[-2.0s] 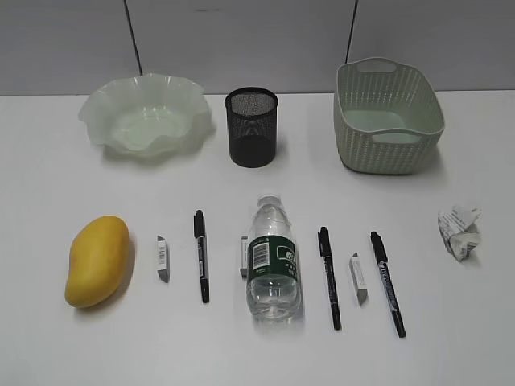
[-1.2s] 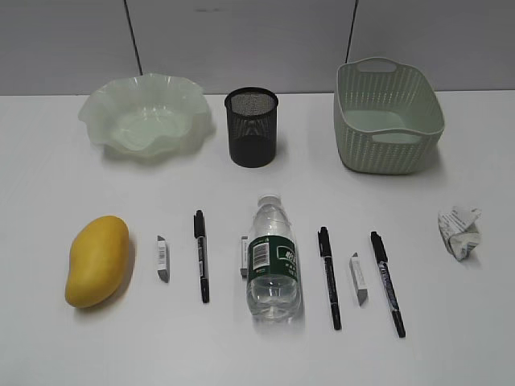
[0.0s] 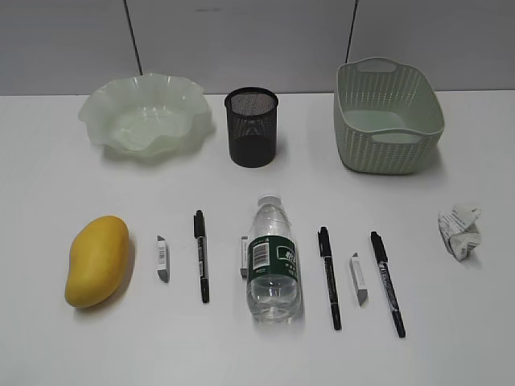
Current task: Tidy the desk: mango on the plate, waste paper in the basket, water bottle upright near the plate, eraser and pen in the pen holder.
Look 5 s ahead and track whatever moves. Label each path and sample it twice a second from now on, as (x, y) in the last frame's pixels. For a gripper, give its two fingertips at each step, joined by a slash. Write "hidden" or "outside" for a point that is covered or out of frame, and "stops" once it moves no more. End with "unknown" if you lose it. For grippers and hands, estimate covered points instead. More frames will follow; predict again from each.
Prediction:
yellow mango: (97, 261) (97, 261) (97, 261) (97, 261) (97, 261) (97, 261) (96, 262) (95, 262) (94, 249) (100, 164) (106, 79)
robot's left gripper: outside outside outside outside (40, 238)/(88, 239) (58, 242)/(119, 239) (52, 266)/(112, 265) (55, 276)/(114, 270) (60, 283)/(111, 278) (56, 223)/(108, 218) (64, 57)/(109, 50)

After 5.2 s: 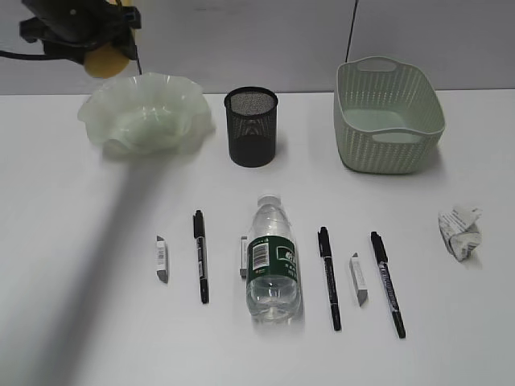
yellow mango: (109, 45) (142, 103) (156, 115) stops
crumpled white paper: (459, 232) (459, 232) (459, 232) (459, 232) (459, 232) (459, 232) (459, 232) (459, 232) (459, 232) (461, 233) (468, 218)
robot's left gripper: (94, 61)/(134, 56) (127, 118)/(161, 115) (130, 116)/(169, 112) (107, 43)/(145, 41) outside outside outside stops
robot's right gripper: outside outside outside outside outside outside outside outside (481, 219)/outside (464, 238)/(498, 240) (475, 237)/(476, 237)

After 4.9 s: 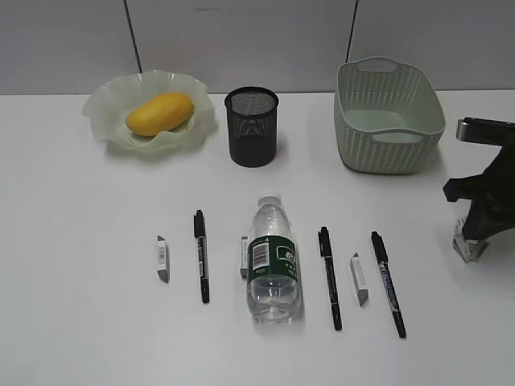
crumpled white paper: (471, 237) (452, 118) (427, 41) (394, 96) (389, 133) hidden hidden hidden hidden hidden hidden
robot's left gripper: outside outside outside outside outside outside outside outside outside outside (39, 130)/(78, 132)
robot's right gripper: (475, 237)/(477, 237) (490, 153)/(491, 153) (421, 32)/(422, 32) (386, 96)/(392, 97) (394, 77)/(426, 77) outside outside outside stops

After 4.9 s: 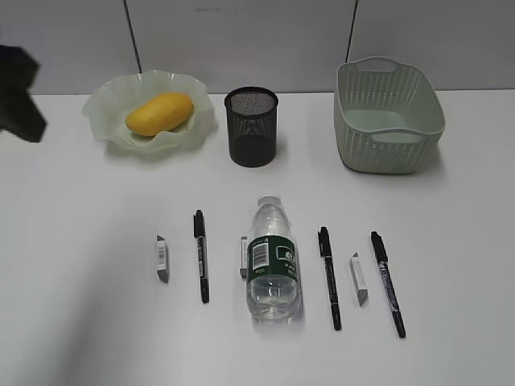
clear water bottle with green label: (273, 261) (273, 261) (273, 261) (272, 261) (271, 261) (268, 261) (268, 261) (263, 260) (249, 194) (152, 99) (73, 87)
robot's left gripper: outside/(31, 129) (195, 165)/(233, 160) (235, 228)/(294, 222) (250, 242)/(302, 238) (244, 245)/(292, 246) (245, 249)/(292, 250) (246, 251)/(292, 252) (247, 253)/(285, 254) (233, 181)/(273, 184) (121, 40)/(168, 44) (26, 58)/(68, 53)

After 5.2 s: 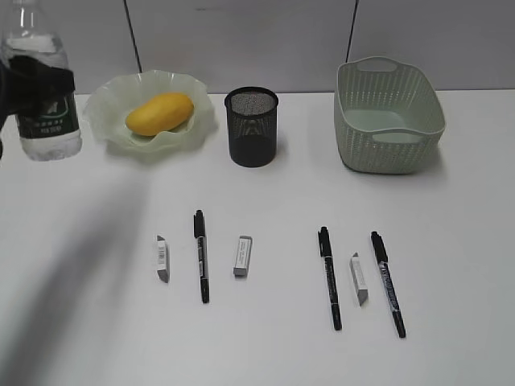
clear water bottle with green label: (41, 82) (63, 105) (67, 151) (68, 152) stops
robot's left gripper: (27, 80)/(64, 80) (56, 103)/(87, 113) (58, 148)/(88, 153) (67, 148)/(96, 154) (57, 143)/(94, 150) outside/(30, 152) outside outside stops
robot's right gripper: outside outside outside outside outside outside outside outside (472, 217)/outside (390, 238)/(429, 236) (375, 240)/(403, 239)

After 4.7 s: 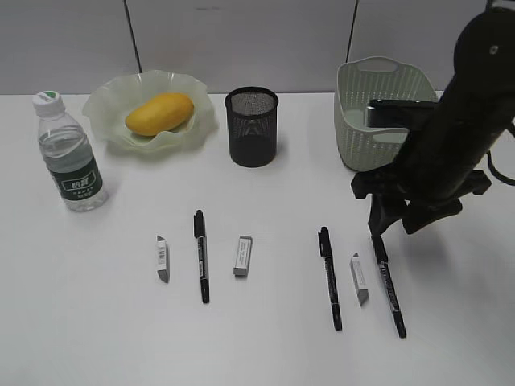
black marker pen: (388, 284) (388, 284) (389, 282) (383, 244) (331, 123) (297, 98) (263, 72) (256, 84) (262, 113) (247, 116) (245, 116)
robot's right gripper: (375, 229)/(407, 227) (374, 247)/(397, 245) (370, 252)/(390, 251) (375, 215)/(385, 214) (309, 43)/(320, 42) outside (247, 25)/(256, 23) (241, 50)/(265, 42) (241, 16)/(274, 6) (317, 67)/(354, 54) (452, 97)/(488, 84)

